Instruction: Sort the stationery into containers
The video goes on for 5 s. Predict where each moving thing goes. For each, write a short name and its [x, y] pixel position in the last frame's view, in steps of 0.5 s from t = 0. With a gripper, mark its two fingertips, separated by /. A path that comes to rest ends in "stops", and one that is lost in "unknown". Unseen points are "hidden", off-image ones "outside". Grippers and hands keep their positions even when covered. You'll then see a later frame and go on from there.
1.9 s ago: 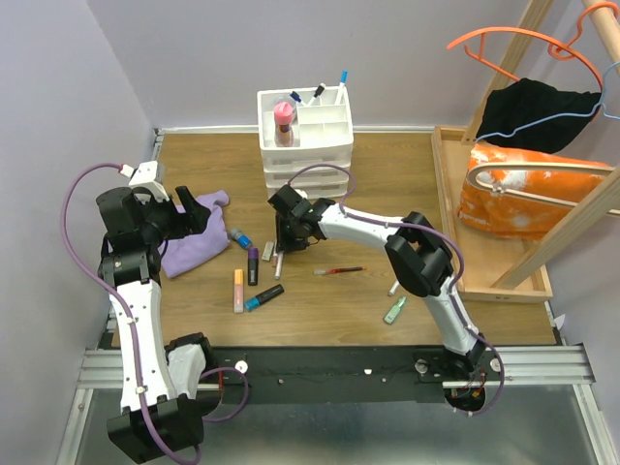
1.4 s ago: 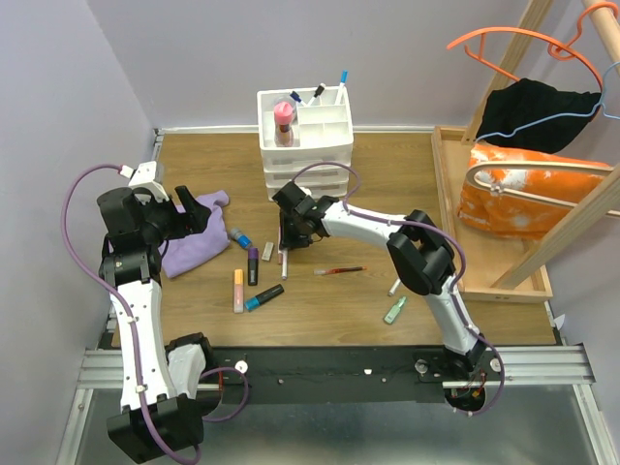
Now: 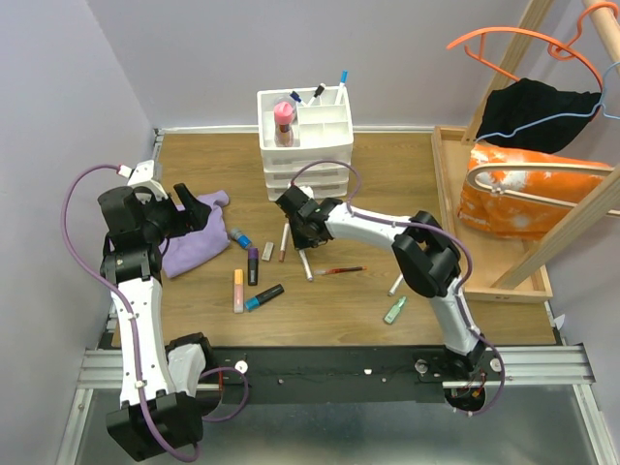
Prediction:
white marker with lavender cap: [303, 262] [301, 141] [319, 94] [342, 66] [337, 79] [335, 92] stops
robot's left gripper: [183, 212]/[209, 206] [188, 201]/[213, 198] [195, 195]/[219, 196] [196, 196]/[219, 195] [193, 202]/[218, 203] [218, 195]/[239, 213] [264, 226]/[252, 248] [283, 250]/[271, 258] [284, 254]/[272, 261] [289, 247]/[279, 254] [289, 254]/[287, 255]
robot's right gripper: [301, 246]/[301, 246] [288, 130]/[288, 130] [337, 46]/[337, 46] [342, 48]/[342, 48] [337, 63]/[338, 63] [341, 65]/[350, 65] [358, 118]/[372, 108] [353, 160]/[364, 150] [359, 154]/[371, 145] stops

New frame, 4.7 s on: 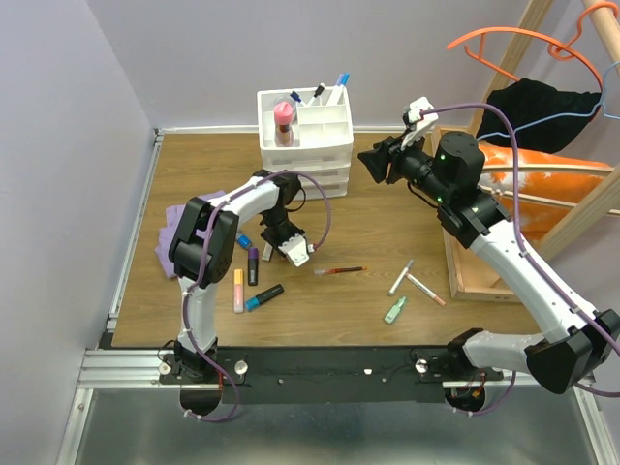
white marker with brown cap: hidden hidden hidden [355, 94] [343, 75] [337, 77] hidden hidden [326, 103] stops
robot's left gripper: [287, 250]/[281, 254] [295, 255]/[295, 255] [340, 203]/[340, 203] [372, 83]/[372, 83] [347, 54]/[347, 54] [347, 64]/[347, 64] [337, 64]/[344, 70] [326, 58]/[343, 72] [250, 132]/[274, 151] [244, 234]/[260, 252] [225, 228]/[245, 241]
robot's right gripper: [360, 153]/[373, 145] [360, 153]/[372, 146] [378, 132]/[388, 129] [386, 125]/[395, 123] [389, 125]/[397, 124] [386, 127]/[395, 126] [385, 130]/[394, 129] [385, 129]/[393, 128] [353, 173]/[366, 163] [331, 244]/[337, 228] [333, 273]/[334, 265]

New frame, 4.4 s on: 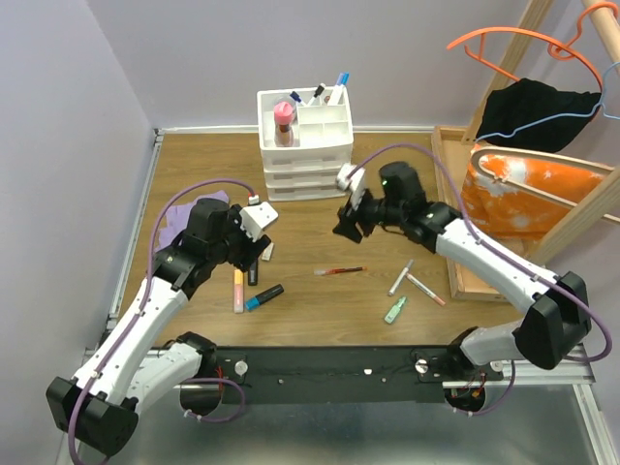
white marker with grey cap: [400, 277] [400, 277] [400, 277] [400, 277] [400, 277] [392, 269] [339, 199] [324, 114] [332, 68] hidden [342, 90]
small green highlighter: [394, 311] [394, 311] [394, 311] [394, 311] [394, 311] [401, 316] stops
robot's left gripper: [245, 234]/[261, 251] [227, 229]/[247, 242] [227, 227]/[246, 239] [235, 221]/[253, 234] [234, 219]/[253, 231] [234, 224]/[253, 236] [234, 218]/[253, 230] [230, 215]/[249, 226] [227, 209]/[247, 220] stops
robot's right gripper: [334, 230]/[342, 213] [334, 274]/[335, 266] [355, 263]/[356, 254] [389, 262]/[401, 261] [406, 268]/[414, 269] [403, 263]/[403, 263] [317, 196]/[317, 196] [331, 60]/[331, 60] [343, 47]/[343, 47] [341, 78]/[341, 78] [337, 94]/[345, 93]

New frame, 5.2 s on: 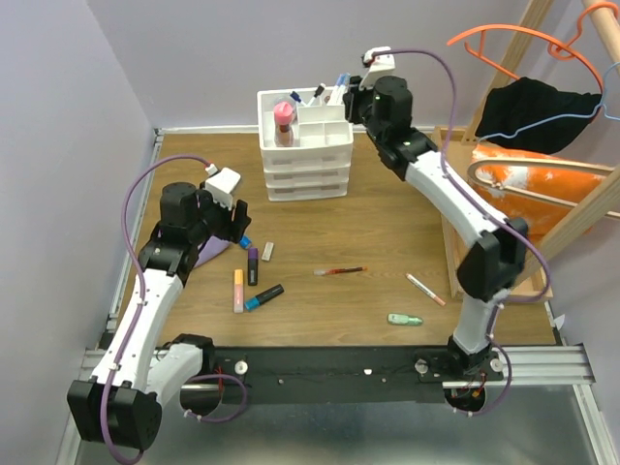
white marker with peach cap: [425, 290] [425, 290] [425, 290] [425, 289] [428, 286] [428, 286] [428, 285] [422, 276] [410, 267] [402, 262] [401, 262]
robot's left gripper: [231, 208]/[251, 219] [289, 240]/[297, 259] [289, 240]/[297, 261] [286, 240]/[294, 261] [286, 238]/[295, 259] [285, 237]/[294, 257] [286, 236]/[295, 256] [279, 231]/[290, 251] [274, 229]/[285, 248] [274, 227]/[286, 246] [270, 226]/[282, 244]
robot's right gripper: [345, 96]/[353, 95] [375, 197]/[381, 193] [404, 269]/[407, 265] [414, 289]/[416, 285] [419, 287]/[421, 284] [411, 262]/[416, 255] [422, 286]/[427, 279] [411, 265]/[411, 265] [379, 279]/[379, 277] [364, 274]/[370, 262] [384, 260]/[392, 251]

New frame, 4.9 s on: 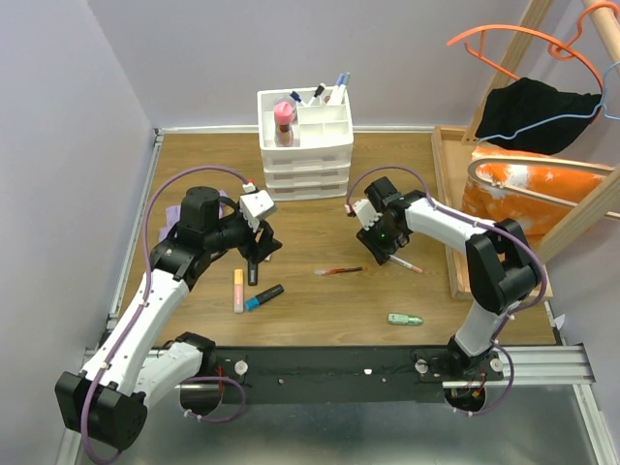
white marker with peach cap: [401, 262] [399, 262] [390, 258] [383, 255] [383, 256] [383, 256] [386, 256] [379, 237] [351, 157] [339, 98] [336, 80]
robot's left gripper: [270, 226]/[283, 244] [270, 225]/[282, 243] [262, 223]/[276, 240] [261, 223]/[274, 240] [262, 225]/[276, 241] [255, 231]/[269, 247] [257, 234]/[272, 248] [257, 231]/[272, 245] [254, 216]/[270, 232] [255, 213]/[271, 229] [257, 212]/[273, 227]
robot's right gripper: [379, 262]/[387, 253] [388, 260]/[389, 258] [376, 261]/[375, 260] [365, 234]/[360, 220] [363, 243]/[373, 241] [378, 251]/[391, 252] [388, 251]/[401, 253] [386, 247]/[386, 247] [349, 152]/[349, 152] [339, 80]/[339, 80] [337, 66]/[337, 66]

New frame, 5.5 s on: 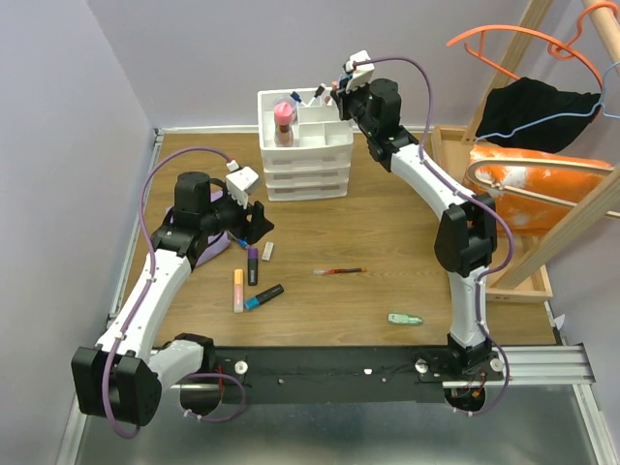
red pen with clear cap: [340, 270] [340, 270] [340, 270] [340, 270] [340, 270] [340, 270] [337, 269] [315, 143] [303, 90] [296, 76] [296, 92]
robot's left gripper: [258, 211]/[274, 225] [267, 217]/[281, 236] [305, 246]/[310, 267] [287, 249]/[295, 269] [235, 241]/[251, 257] [224, 240]/[242, 253] [222, 237]/[241, 250] [224, 232]/[243, 245] [224, 230]/[243, 243] stops
robot's right gripper: [333, 92]/[333, 92] [331, 100]/[341, 96] [380, 117]/[393, 111] [356, 247]/[361, 227] [332, 278]/[331, 264] [327, 277]/[326, 265] [320, 272]/[320, 272] [285, 133]/[285, 133] [296, 73]/[296, 73] [293, 59]/[293, 59] [292, 82]/[292, 82]

